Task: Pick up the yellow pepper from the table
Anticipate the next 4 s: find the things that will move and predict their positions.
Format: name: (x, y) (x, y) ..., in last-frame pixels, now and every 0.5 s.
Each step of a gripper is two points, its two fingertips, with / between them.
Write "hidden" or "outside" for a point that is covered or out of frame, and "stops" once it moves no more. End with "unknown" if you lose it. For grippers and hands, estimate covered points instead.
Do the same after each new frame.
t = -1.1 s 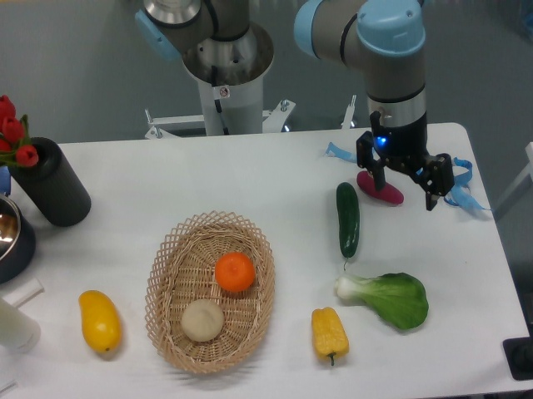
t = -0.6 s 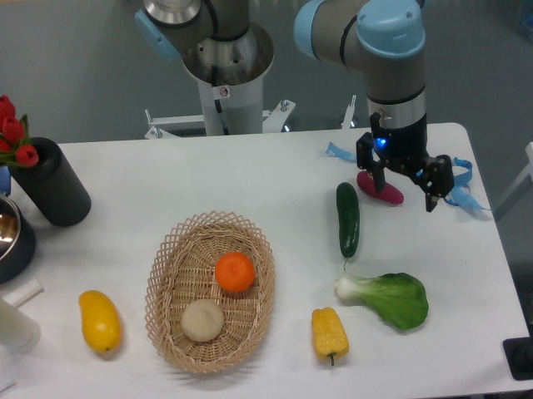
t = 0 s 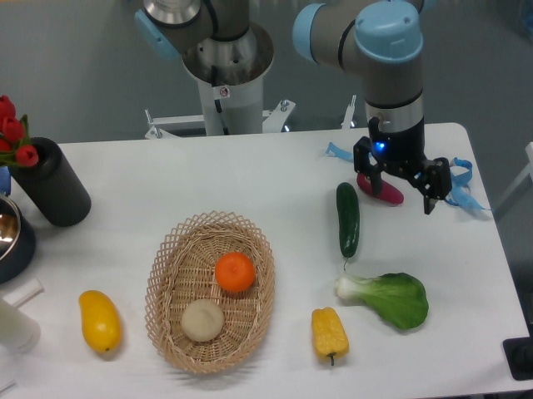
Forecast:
gripper: (428, 209)/(379, 192) (420, 233)/(367, 224) (388, 273)/(335, 271) (376, 315)/(325, 321) (364, 329)/(315, 334) (357, 336)/(310, 341) (352, 336)/(305, 340) (348, 338)/(310, 342) (344, 341)/(322, 343)

